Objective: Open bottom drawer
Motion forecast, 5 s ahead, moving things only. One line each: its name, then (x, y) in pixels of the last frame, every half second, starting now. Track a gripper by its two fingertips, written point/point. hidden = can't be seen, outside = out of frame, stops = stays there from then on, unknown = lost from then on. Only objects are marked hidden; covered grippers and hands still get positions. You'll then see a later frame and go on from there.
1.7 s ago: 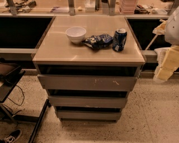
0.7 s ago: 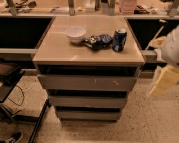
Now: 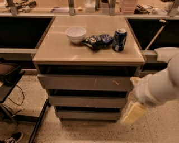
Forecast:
robot gripper with tan fingers: (123, 124)/(131, 79) (116, 137)/(124, 96) (113, 142)/(122, 103) (110, 142)/(119, 112) (100, 142)/(108, 121) (93, 142)/(102, 124) (94, 142)/(105, 126) (100, 142)/(114, 127) (106, 142)/(124, 127) (107, 142)/(128, 127) (105, 141)/(128, 121)

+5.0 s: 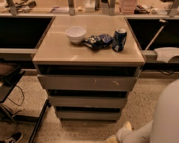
robot gripper with tan fingers: (105, 141)/(128, 121) (105, 135)/(126, 118) (102, 134)/(122, 118) (98, 135)/(117, 120) (94, 137)/(112, 121) (94, 133)/(112, 118) (93, 124)/(111, 110) (93, 123)/(111, 109) (93, 122)/(110, 109) (92, 121)/(109, 108) (92, 120)/(108, 107)

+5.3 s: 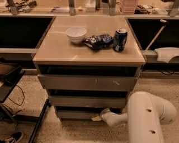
robot gripper with tan fingers: (91, 118)/(107, 106) (93, 119)/(109, 107) (96, 120)/(113, 108) (96, 120)/(113, 108) (96, 120)/(112, 108) (96, 119)/(110, 108) (98, 116)/(108, 109) (98, 117)/(107, 110) (98, 117)/(105, 111) (97, 118)/(104, 112) (97, 119)/(103, 113)

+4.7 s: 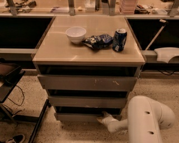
robot gripper with tan fingers: (97, 119)/(103, 112) (97, 120)/(103, 113) (101, 122)/(105, 118) (105, 126)/(107, 124) (105, 130)/(108, 128) (103, 130)/(110, 128) (98, 133)/(116, 127) (95, 135)/(120, 125) (95, 138)/(116, 122) (96, 139)/(113, 119) (99, 135)/(117, 117)

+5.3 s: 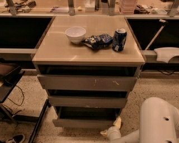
robot gripper with tan fingers: (100, 133)/(119, 116) (100, 131)/(118, 114) (99, 129)/(116, 112) (100, 127)/(115, 110) (101, 129)/(114, 110) (103, 132)/(113, 111) (103, 132)/(113, 111) (103, 130)/(112, 112) (104, 128)/(110, 115) (104, 127)/(108, 118) (104, 128)/(108, 119)

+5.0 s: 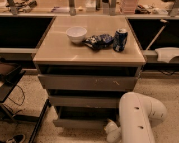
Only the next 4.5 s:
gray drawer: (88, 118) (88, 120) (88, 121) (87, 124) (87, 125) (87, 128) (87, 127) (87, 127) stops
robot gripper with tan fingers: (104, 128)/(108, 119) (104, 131)/(108, 122) (104, 134)/(108, 126) (104, 140)/(108, 131) (104, 142)/(108, 133) (104, 142)/(108, 138) (104, 142)/(109, 137) (104, 142)/(109, 137) (104, 142)/(112, 134) (103, 142)/(115, 130)

